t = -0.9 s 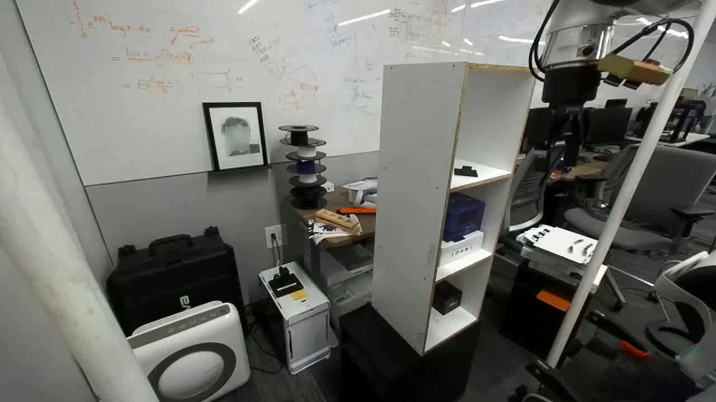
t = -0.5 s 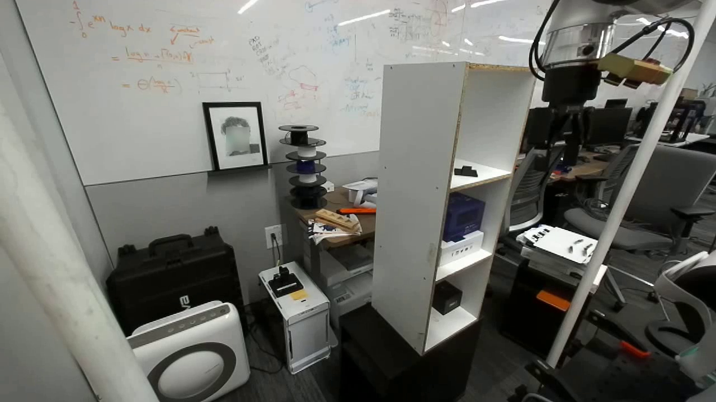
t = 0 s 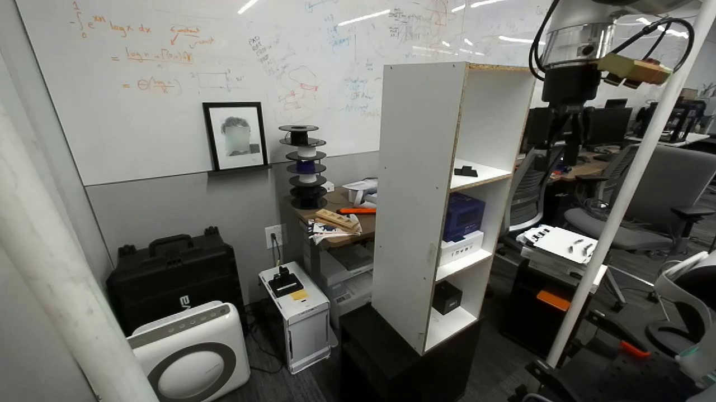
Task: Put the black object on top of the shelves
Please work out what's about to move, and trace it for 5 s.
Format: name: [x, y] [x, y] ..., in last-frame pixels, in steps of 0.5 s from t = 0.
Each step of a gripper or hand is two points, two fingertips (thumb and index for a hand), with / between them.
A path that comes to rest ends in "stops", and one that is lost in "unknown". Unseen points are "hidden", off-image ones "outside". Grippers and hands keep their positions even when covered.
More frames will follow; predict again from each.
small black plastic piece: [465, 171] [465, 171] [465, 171] [465, 171] [465, 171] [465, 171] [462, 171] [460, 173] [469, 171] [484, 164] [500, 158]
gripper: [569, 165]/[542, 171] [566, 160]/[543, 168] [546, 148]/[521, 154] [515, 161]/[487, 160] [492, 163]/[464, 159] [481, 161]/[454, 154] [465, 167]/[439, 158] [464, 173]/[440, 164] [471, 181]/[445, 172] [474, 179]/[460, 174] [495, 168]/[483, 164]

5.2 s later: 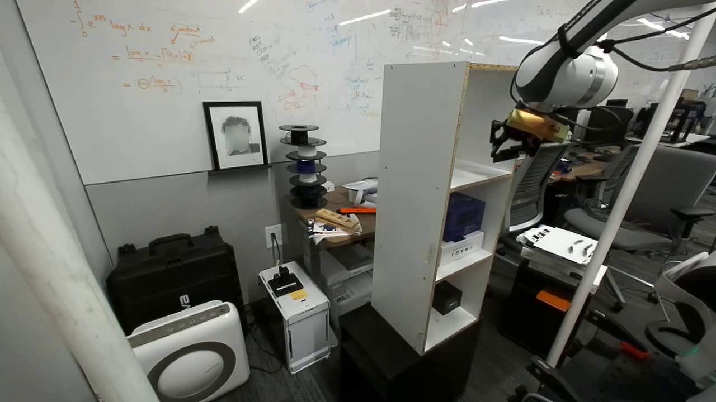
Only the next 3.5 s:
small black plastic piece: [506, 155] [529, 139] [546, 91] [564, 40] [545, 24] [497, 42] [468, 61] [464, 61]
human hand: outside outside outside [714, 175]/[701, 186] [711, 180]/[695, 186] [709, 189]/[692, 192] [714, 194]/[700, 203] outside
gripper: [504, 161]/[492, 157] [528, 149]/[515, 145] [565, 98]/[551, 92] [586, 31]/[575, 21] [539, 36]/[529, 25] [497, 47]/[488, 38] [477, 66]/[458, 47] [494, 52]/[469, 32]

